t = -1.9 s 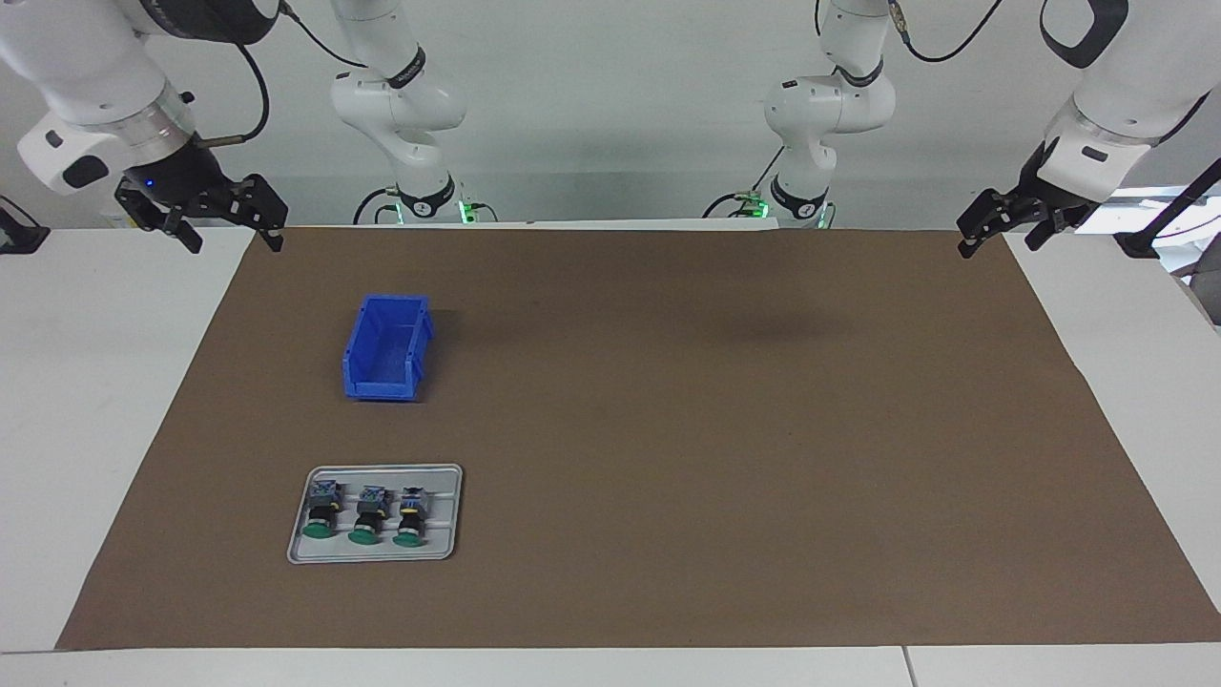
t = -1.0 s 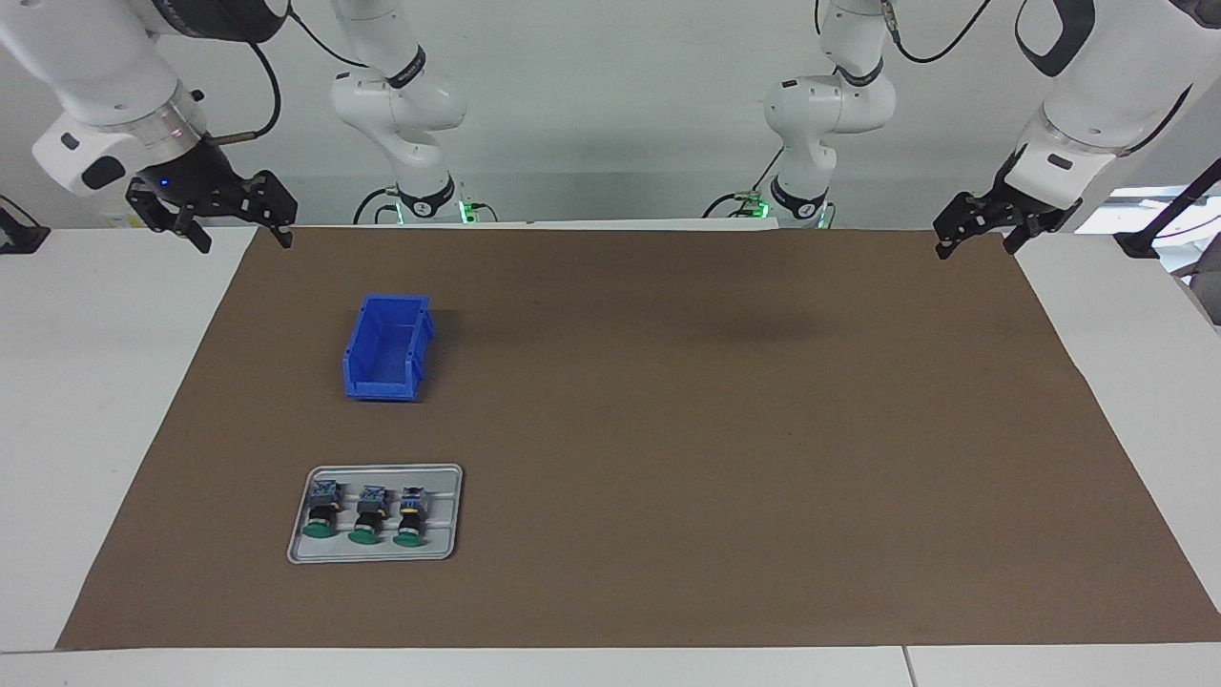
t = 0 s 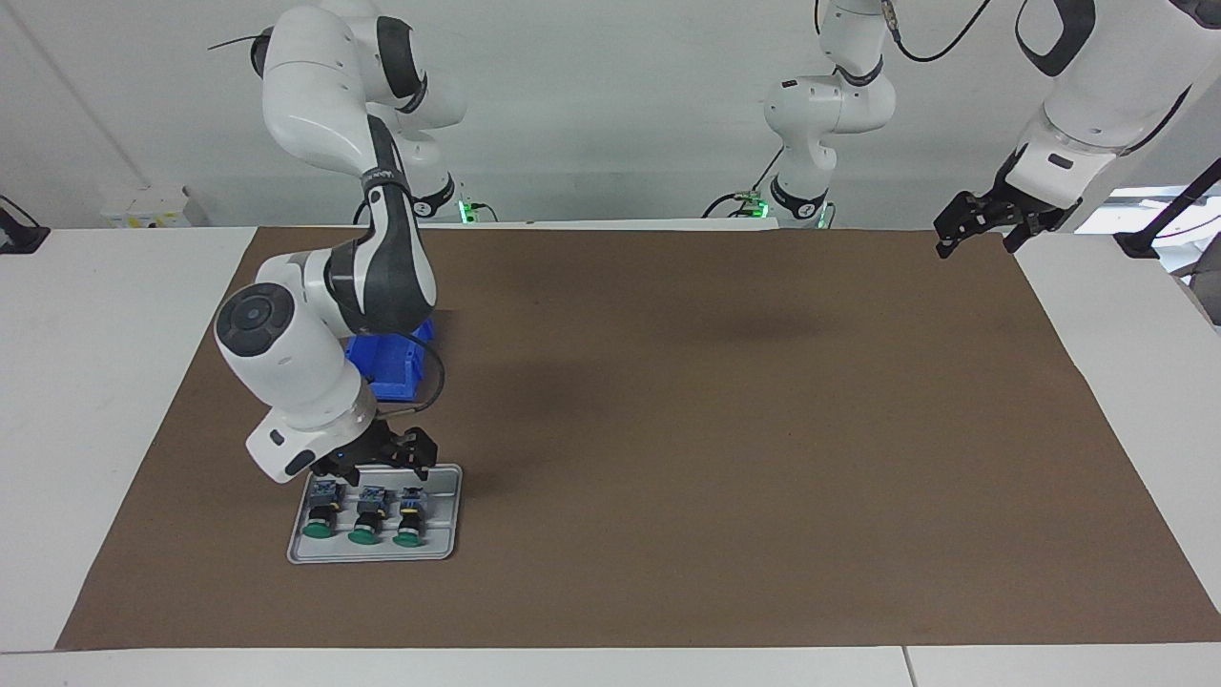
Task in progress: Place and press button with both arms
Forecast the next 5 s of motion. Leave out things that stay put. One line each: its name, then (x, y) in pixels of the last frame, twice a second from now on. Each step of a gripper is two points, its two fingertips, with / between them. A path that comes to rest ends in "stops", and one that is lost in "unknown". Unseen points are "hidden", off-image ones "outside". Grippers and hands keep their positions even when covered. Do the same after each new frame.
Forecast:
green push button: (410, 515) (410, 515) (411, 515) (416, 515) (442, 493) (561, 426) (637, 382) (642, 375) (657, 377) stops
robot's right gripper: (359, 480)/(422, 475) (387, 505)/(443, 498) (394, 511)/(446, 504) (408, 510)/(432, 506) (434, 486)/(454, 484) (589, 406)/(608, 409) (640, 369)/(653, 382) (646, 368)/(650, 384) (666, 369)/(670, 384) (663, 364)/(670, 390) (611, 347)/(633, 392)

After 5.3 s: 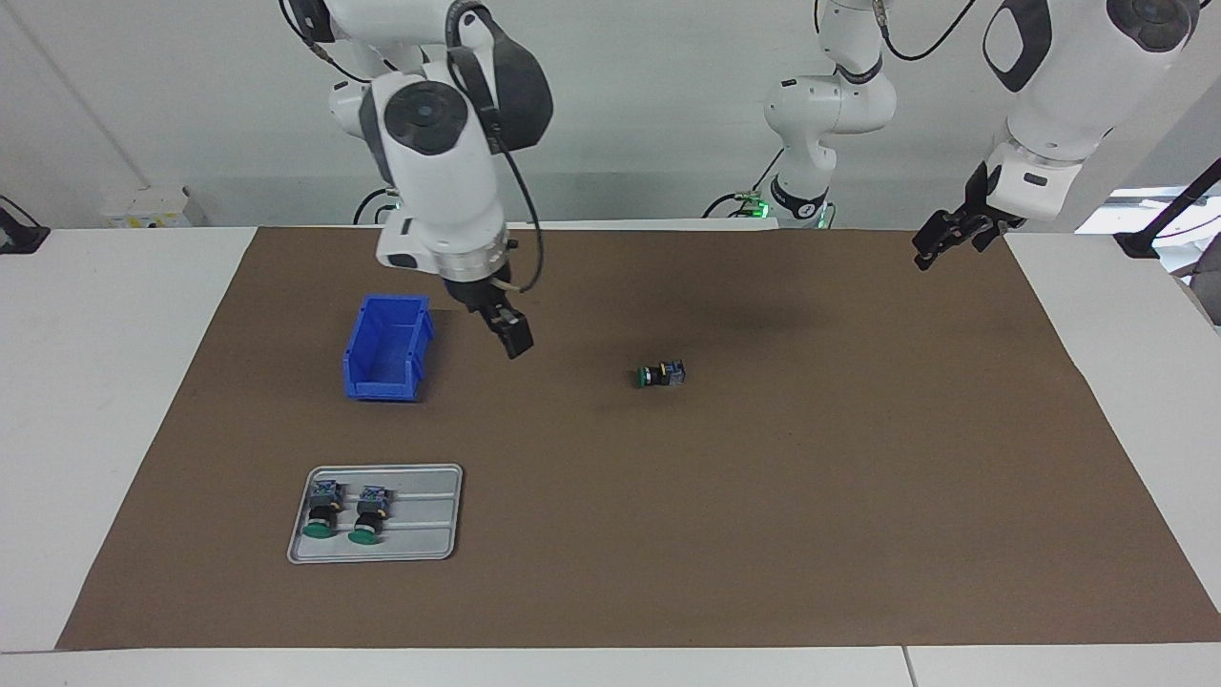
green push button: (662, 376) (662, 376) (662, 376) (662, 376) (662, 376) (662, 376) (662, 377) (663, 381) (678, 384) (693, 382) (694, 378)
robot's left gripper: (927, 262)/(981, 245) (851, 282)/(893, 250) (766, 333)/(787, 291) (696, 367)/(704, 322) (658, 385)/(663, 341) (657, 398)/(657, 355) (654, 393)/(654, 368) (653, 390)/(653, 374) (669, 400)/(667, 383) (682, 387)/(681, 370) (679, 389)/(678, 372)
robot's right gripper: (486, 313)/(522, 356) (301, 291)/(363, 308) (206, 263)/(280, 266) (219, 256)/(292, 256) (223, 240)/(295, 241) stops

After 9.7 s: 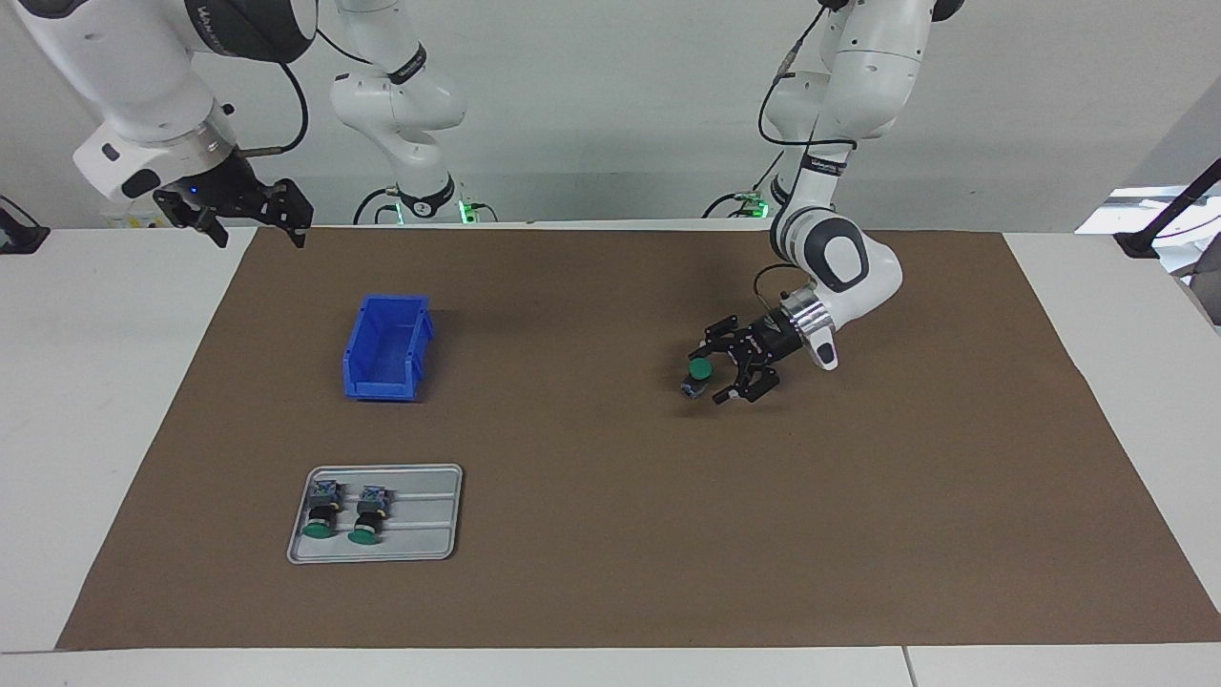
robot's left gripper: (718, 401)/(694, 363) (710, 391)/(686, 354) (714, 384)/(699, 351) (724, 373)/(716, 341) (742, 362)/(753, 332) (730, 353)/(761, 333) (714, 355)/(723, 350) (713, 369)/(715, 369) (705, 368)/(705, 367) stops

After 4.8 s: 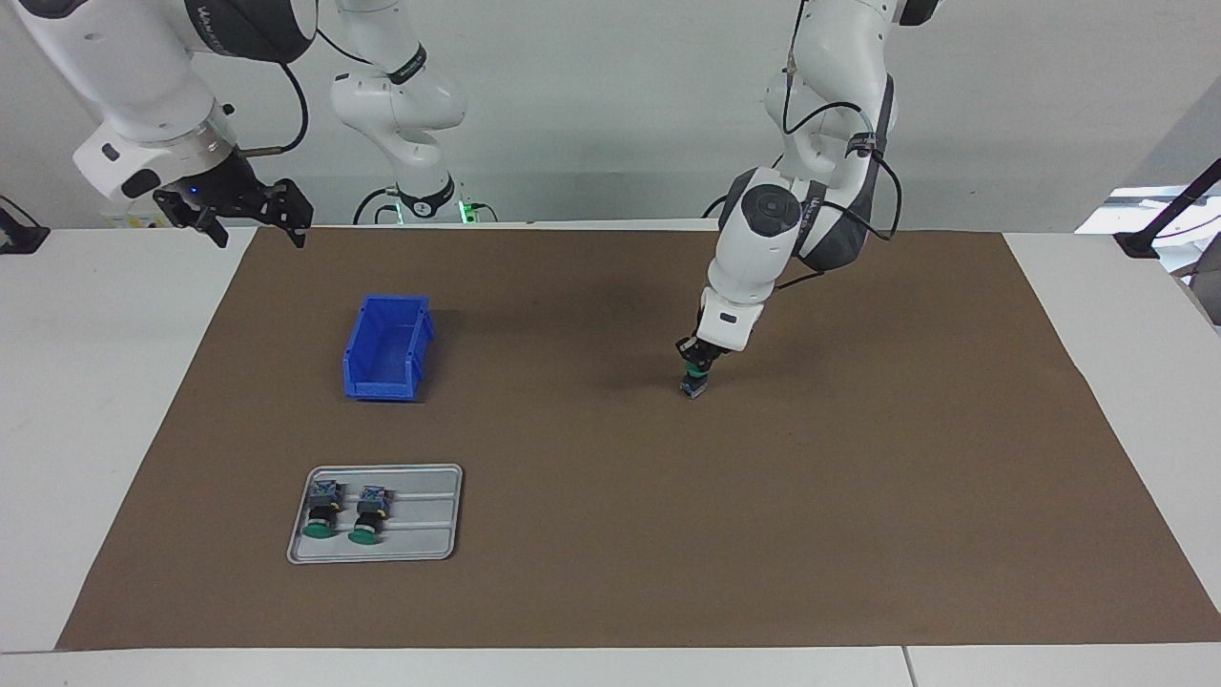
robot's left gripper: (703, 367)/(704, 367) (702, 366)/(703, 366) (703, 368)/(703, 368) (705, 365)/(711, 363) (743, 357)/(784, 338) (859, 335)/(906, 318) (919, 285)/(973, 272) (937, 264)/(997, 254) (945, 262)/(1004, 251) stops
robot's right gripper: (227, 241)/(299, 242) (227, 241)/(299, 242) (227, 241)/(299, 242) (227, 241)/(299, 242) (227, 241)/(299, 242) (212, 239)/(283, 242) (226, 248)/(297, 248) (405, 290)/(471, 293) (606, 355)/(661, 375) (666, 368)/(712, 394) (677, 370)/(720, 395)

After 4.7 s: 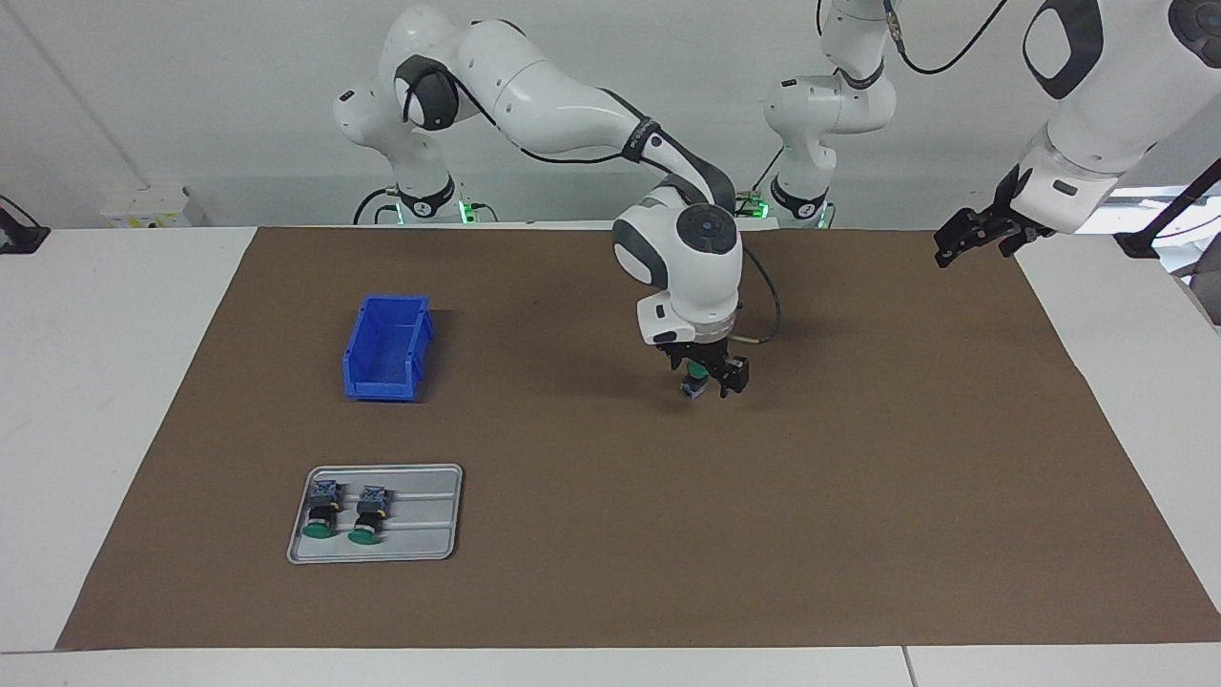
green push button: (696, 378) (695, 378) (693, 378) (659, 383) (480, 365) (389, 356) stops
robot's right gripper: (678, 370)/(722, 395) (677, 370)/(719, 395) (688, 375)/(710, 388) (650, 379)/(668, 387) (468, 364)/(491, 366) (380, 352)/(401, 351) (377, 351)/(397, 349) (380, 356)/(400, 354) (373, 355)/(399, 353) (365, 355)/(398, 353) (292, 324)/(355, 322)

